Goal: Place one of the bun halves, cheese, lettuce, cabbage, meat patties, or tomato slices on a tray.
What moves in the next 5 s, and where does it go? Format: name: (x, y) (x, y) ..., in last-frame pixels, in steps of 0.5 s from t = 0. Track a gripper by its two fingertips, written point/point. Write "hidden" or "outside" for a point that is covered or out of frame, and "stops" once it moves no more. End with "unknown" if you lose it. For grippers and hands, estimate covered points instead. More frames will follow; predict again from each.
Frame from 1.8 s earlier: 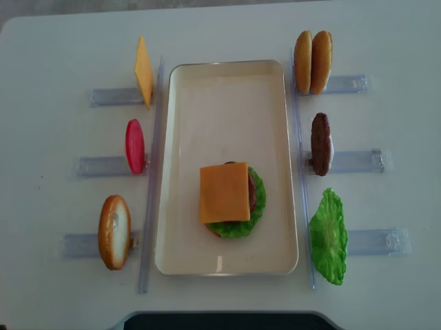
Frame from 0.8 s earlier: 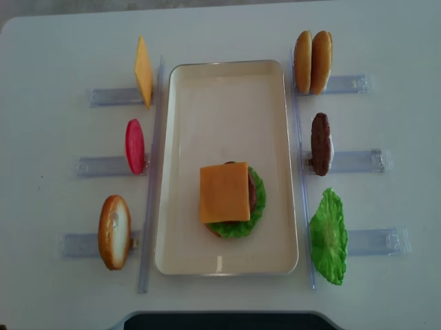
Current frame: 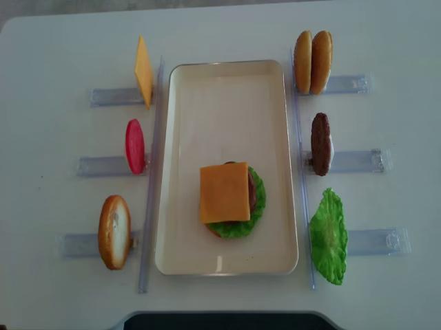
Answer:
black robot gripper: outside outside outside outside (372, 20)/(425, 16) (306, 16)/(356, 12) (279, 29)/(325, 25) (280, 38)/(324, 33) (279, 46)/(321, 40) (277, 53)/(318, 46) (280, 56)/(318, 49)

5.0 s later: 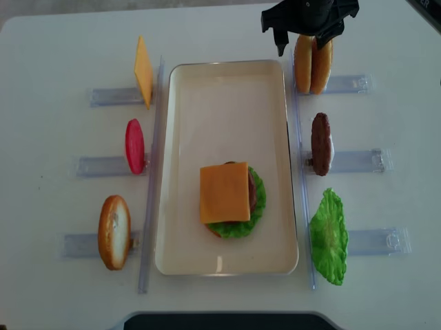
sesame top bun half: (303, 62) (303, 62) (303, 61) (302, 61) (302, 60) (301, 51) (300, 19) (306, 7) (336, 57) (353, 116) (331, 147)
black robot gripper: (280, 56)/(319, 49) (279, 60)/(318, 51) (289, 59)/(315, 53) (296, 58)/(312, 53) (296, 59)/(311, 54) (294, 46)/(309, 41) outside (302, 3)/(322, 0) (331, 51)/(352, 46) (348, 113)/(370, 109) (327, 148)/(348, 147)

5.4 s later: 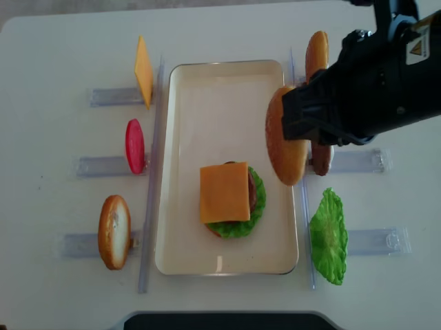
sesame top bun half: (287, 135) (242, 135) (241, 131) (233, 143) (225, 162) (219, 175) (217, 184) (217, 187) (215, 187) (213, 187) (212, 190)
black robot gripper: (286, 135)/(305, 136) (247, 125)/(263, 128) (250, 119)/(265, 125) (242, 131)/(258, 137) (231, 151)/(246, 155) (222, 165)/(238, 168) (220, 174)/(235, 177) (220, 177)/(235, 180) (219, 176)/(234, 180) (216, 176)/(231, 181) (216, 179)/(231, 184)

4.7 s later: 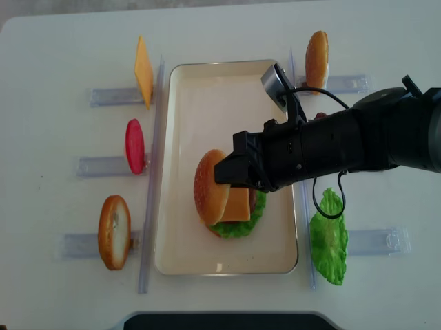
sesame top bun half: (212, 188) (213, 191) (214, 191) (215, 191) (215, 192) (215, 193) (214, 193) (214, 195) (216, 195) (219, 195) (224, 196)
black robot gripper: (215, 176)/(230, 181) (216, 180)/(231, 184) (217, 180)/(232, 184) (218, 181)/(233, 185) (217, 181)/(233, 185) (217, 182)/(233, 186) (217, 182)/(233, 186) (215, 181)/(234, 187) (217, 180)/(237, 186) (219, 179)/(242, 184) (222, 177)/(247, 182)

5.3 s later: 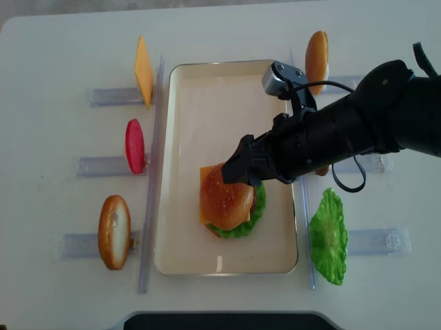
black robot gripper: (223, 176)/(249, 181) (226, 155)/(254, 159) (280, 70)/(296, 74) (341, 3)/(355, 20) outside outside outside outside outside outside outside

